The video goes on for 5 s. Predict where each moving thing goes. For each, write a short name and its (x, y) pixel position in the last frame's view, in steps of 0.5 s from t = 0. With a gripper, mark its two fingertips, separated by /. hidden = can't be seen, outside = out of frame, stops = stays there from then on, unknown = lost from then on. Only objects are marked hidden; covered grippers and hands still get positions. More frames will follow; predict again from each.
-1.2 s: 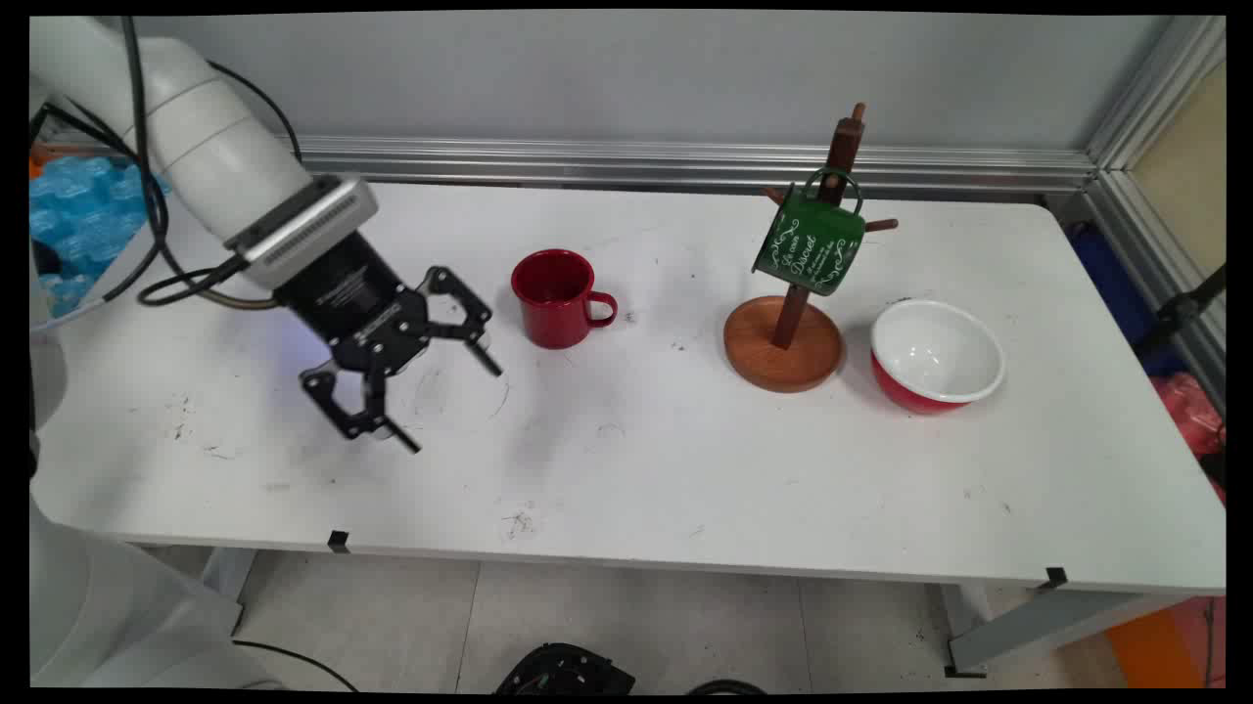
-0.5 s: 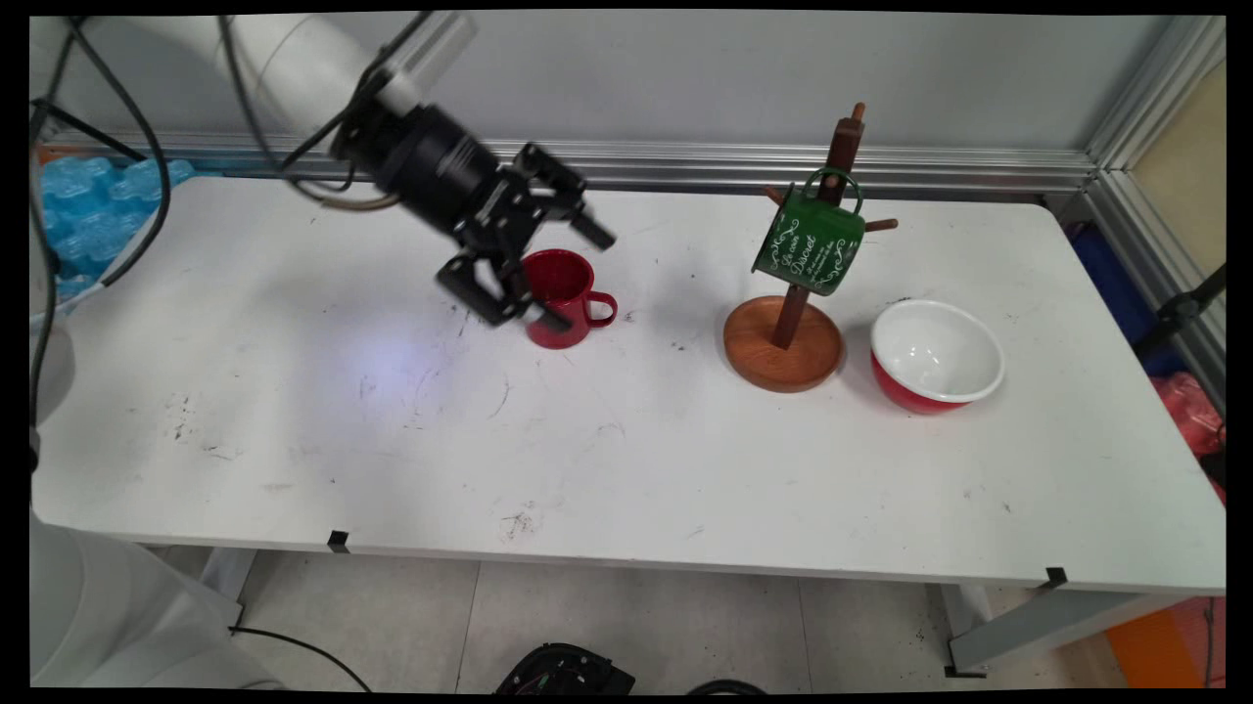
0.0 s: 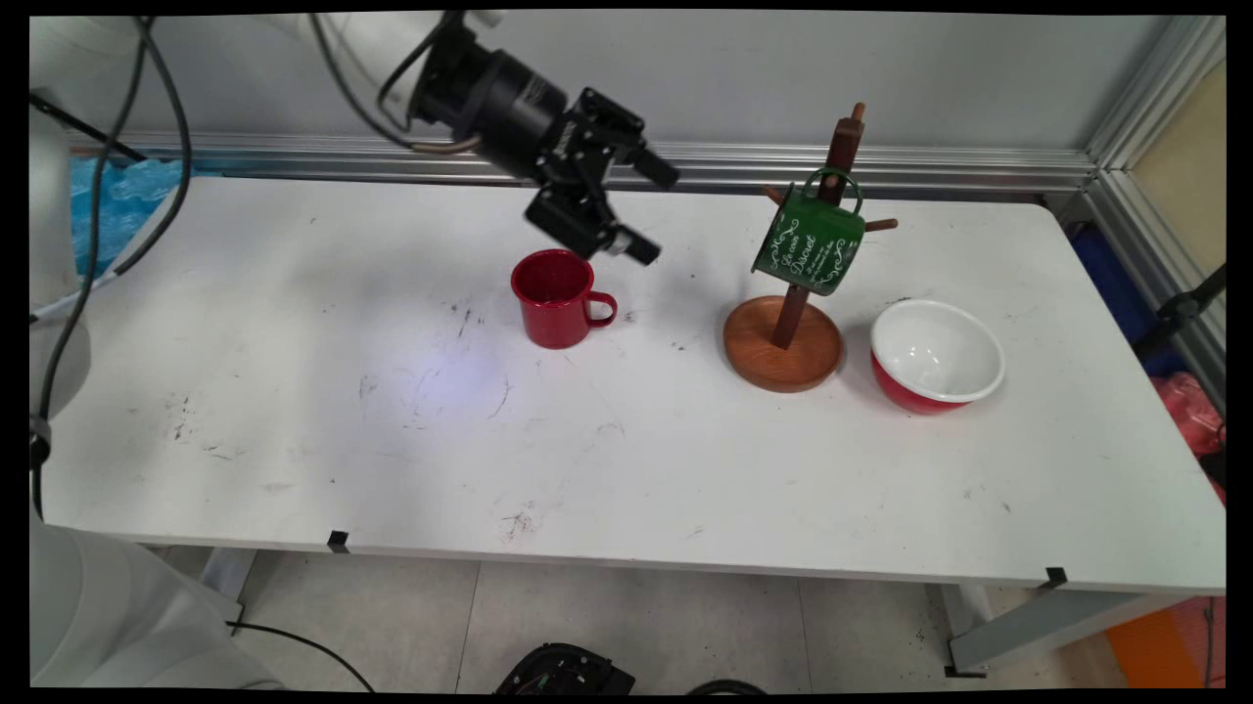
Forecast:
green mug with white lettering: (811, 237) (811, 237) (811, 237) (811, 237) (812, 234) (814, 230) (816, 237) (827, 247) (830, 246) (802, 250) (734, 254)
black two-finger gripper: (654, 256)/(673, 180) (720, 239)/(725, 173) (765, 248)/(760, 186) (799, 260)/(791, 204) (818, 265)/(808, 220) (824, 263)/(815, 240) (826, 274)/(819, 254) (832, 285)/(826, 265) (830, 287)/(824, 268) (799, 296)/(796, 276) (730, 303)/(730, 284)

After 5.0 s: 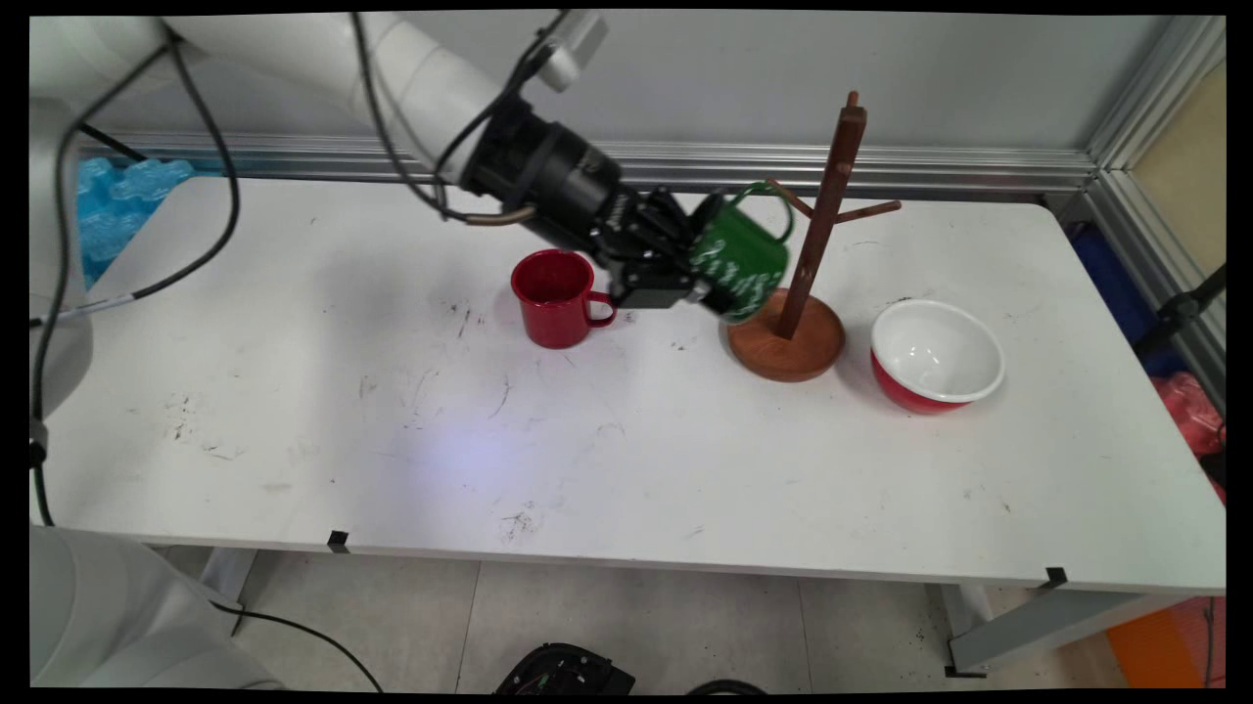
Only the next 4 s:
green mug with white lettering: (734, 254) (653, 276) (580, 287) (535, 301) (509, 325) (500, 352) (502, 378) (511, 395) (521, 407)
black two-finger gripper: (730, 303)/(730, 284) (639, 323)/(643, 306) (568, 336)/(574, 319) (526, 349)/(532, 332) (504, 371)/(510, 355) (498, 397)/(504, 382) (497, 418)/(503, 402) (503, 431)/(508, 416) (509, 442)/(513, 426)

